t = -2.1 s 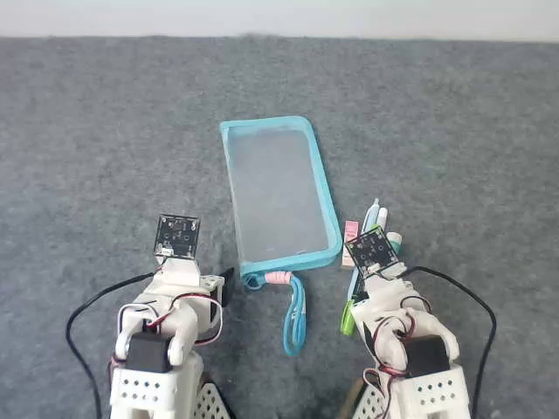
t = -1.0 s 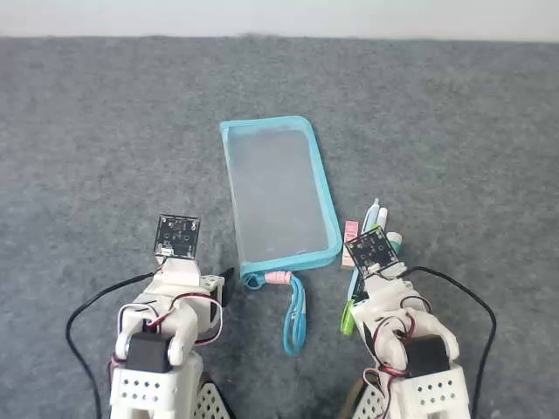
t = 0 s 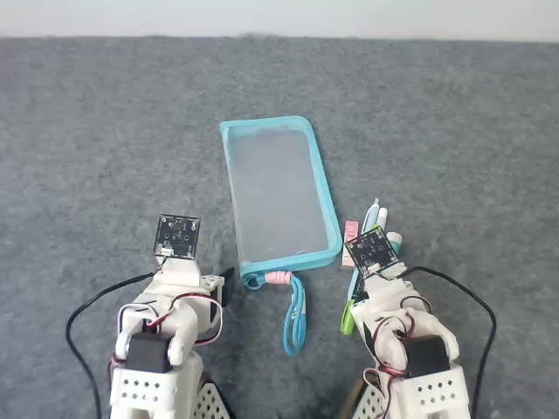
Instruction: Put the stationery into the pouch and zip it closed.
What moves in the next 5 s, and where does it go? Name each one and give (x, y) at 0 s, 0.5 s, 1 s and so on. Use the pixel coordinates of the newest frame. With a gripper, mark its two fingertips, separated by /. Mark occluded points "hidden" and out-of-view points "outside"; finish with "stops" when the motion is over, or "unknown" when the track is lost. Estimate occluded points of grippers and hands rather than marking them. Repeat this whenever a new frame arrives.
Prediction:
left gripper: (181, 258)/(233, 268) (181, 258)/(233, 268) (181, 258)/(233, 268) (181, 258)/(233, 268) (181, 258)/(233, 268) (181, 258)/(233, 268) (181, 258)/(233, 268) (180, 258)/(233, 267) (162, 251)/(201, 254) (143, 245)/(169, 242) (118, 243)/(141, 238)
right gripper: (370, 265)/(363, 271) (370, 265)/(363, 271) (370, 265)/(363, 271) (370, 265)/(363, 271) (370, 265)/(363, 271) (370, 265)/(363, 271) (370, 265)/(363, 271) (370, 265)/(363, 271) (374, 264)/(367, 269) (376, 261)/(369, 267) (341, 263)/(332, 275)

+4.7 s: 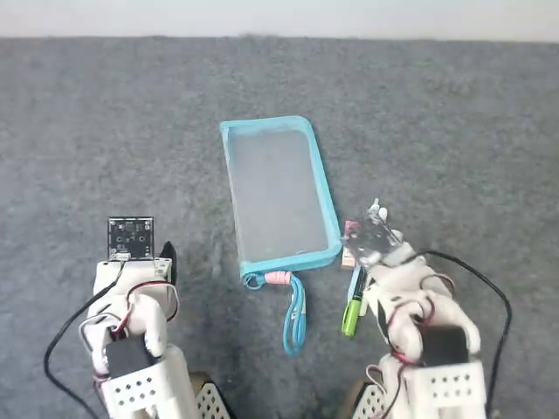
blue mesh zipper pouch: (279, 194) (279, 194) (279, 194) (278, 191) (278, 191) (293, 156) (293, 165) (292, 174) (292, 173) (292, 171) (295, 167)
left gripper: (142, 244)/(168, 241) (101, 243)/(123, 236) (100, 243)/(122, 236) (101, 242)/(123, 235) (102, 242)/(124, 235) (155, 246)/(172, 247) (183, 229)/(213, 234) (211, 212)/(254, 222) (223, 209)/(269, 221) (231, 209)/(277, 223) (227, 206)/(276, 221)
right gripper: (376, 261)/(368, 266) (318, 264)/(308, 281) (287, 269)/(281, 291) (279, 271)/(272, 285) (283, 270)/(278, 276) (324, 218)/(318, 223) (320, 230)/(314, 235) (316, 241)/(310, 246) (316, 246)/(309, 251) (316, 249)/(309, 254) (319, 250)/(312, 255)

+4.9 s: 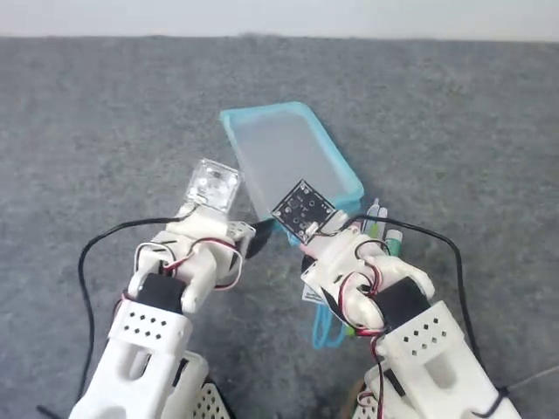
blue mesh zipper pouch: (291, 167) (307, 169) (322, 172) (332, 175) (328, 177) (324, 178) (321, 183) (317, 187) (295, 183) (262, 177) (246, 176)
left gripper: (228, 205)/(276, 219) (226, 208)/(276, 226) (223, 212)/(275, 232) (221, 213)/(276, 236) (213, 215)/(274, 233) (208, 215)/(273, 230) (218, 210)/(273, 224) (233, 210)/(261, 218) (225, 209)/(235, 212) (197, 205)/(204, 207) (184, 201)/(191, 202)
right gripper: (317, 251)/(310, 257) (325, 246)/(318, 252) (333, 242)/(326, 247) (337, 238)/(330, 243) (329, 241)/(322, 246) (322, 246)/(315, 251) (317, 256)/(310, 261) (313, 267)/(306, 273) (328, 257)/(321, 264) (350, 238)/(342, 246) (364, 224)/(354, 239)

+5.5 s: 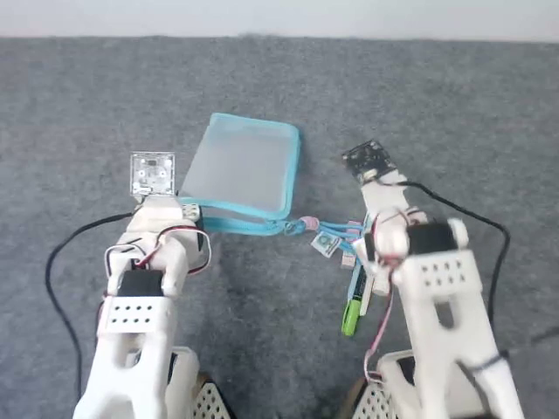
blue mesh zipper pouch: (241, 175) (223, 172) (220, 171) (219, 171) (219, 171) (219, 171) (219, 171) (222, 169) (242, 166) (253, 167) (266, 168)
green and white glue stick: (387, 263) (387, 263) (389, 262) (392, 261) (396, 262) (400, 263) (402, 261) (401, 261) (379, 233) (340, 256) (316, 257)
left gripper: (179, 200)/(186, 201) (164, 199)/(171, 199) (161, 199)/(168, 199) (161, 199)/(168, 199) (161, 199)/(168, 199) (161, 199)/(168, 199) (160, 199)/(167, 199) (163, 198)/(170, 198) (183, 197)/(190, 197) (193, 196)/(200, 197) (206, 197)/(213, 198)
right gripper: (385, 232)/(368, 246) (392, 243)/(370, 249) (397, 247)/(375, 251) (403, 249)/(380, 252) (410, 251)/(387, 254) (418, 252)/(396, 257) (413, 257)/(392, 261) (411, 259)/(392, 264) (392, 236)/(375, 244) (351, 255)/(339, 267) (327, 254)/(316, 268)

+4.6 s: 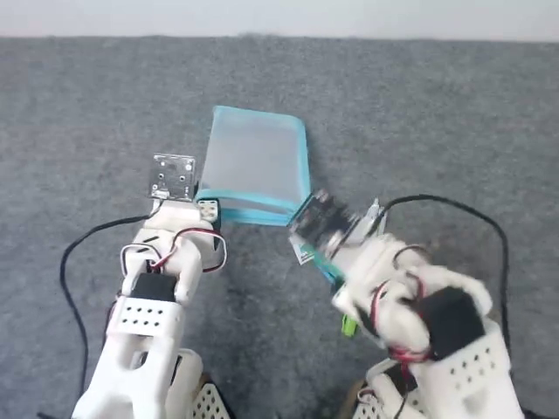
blue mesh zipper pouch: (256, 167) (268, 168) (275, 169) (271, 167) (266, 165) (270, 167) (271, 172) (229, 158) stops
green and white glue stick: (328, 266) (313, 255) (301, 234) (298, 204) (289, 190) (273, 187) hidden (251, 129) stops
white pen: (373, 261) (373, 261) (373, 261) (373, 261) (373, 261) (373, 261) (373, 261) (375, 262) (388, 265) (401, 270) (407, 273)
left gripper: (196, 196)/(203, 196) (208, 197)/(215, 199) (218, 198)/(225, 200) (224, 201)/(231, 202) (230, 204)/(237, 206) (226, 203)/(233, 205) (210, 200)/(217, 202) (176, 195)/(183, 196) stops
right gripper: (339, 264)/(328, 277) (324, 252)/(313, 266) (312, 231)/(300, 245) (308, 201)/(295, 215) (307, 186)/(294, 202) (316, 182)/(298, 200) (342, 192)/(322, 207) (379, 243)/(356, 248) (390, 251)/(368, 252) (400, 255)/(378, 254) (410, 250)/(387, 250)

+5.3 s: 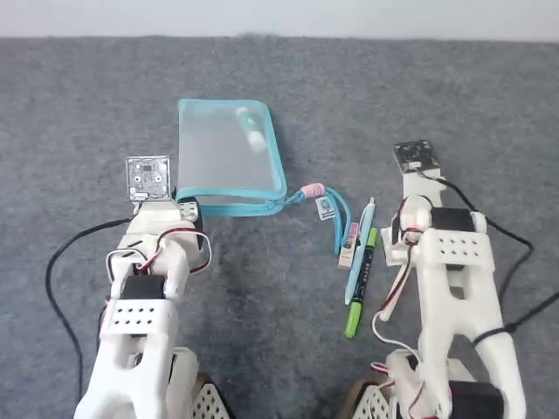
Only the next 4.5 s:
white pen: (406, 271) (406, 271) (402, 243) (395, 198) (396, 207) (387, 211) (391, 215) (389, 220) (395, 222) (394, 223)
right gripper: (418, 241)/(396, 244) (417, 252)/(401, 254) (407, 236)/(397, 238) (400, 200)/(391, 203) (402, 233)/(392, 235) (397, 243)/(386, 245) (402, 239)/(390, 242) (402, 230)/(390, 236) (407, 244)/(394, 247) (404, 248)/(393, 251)

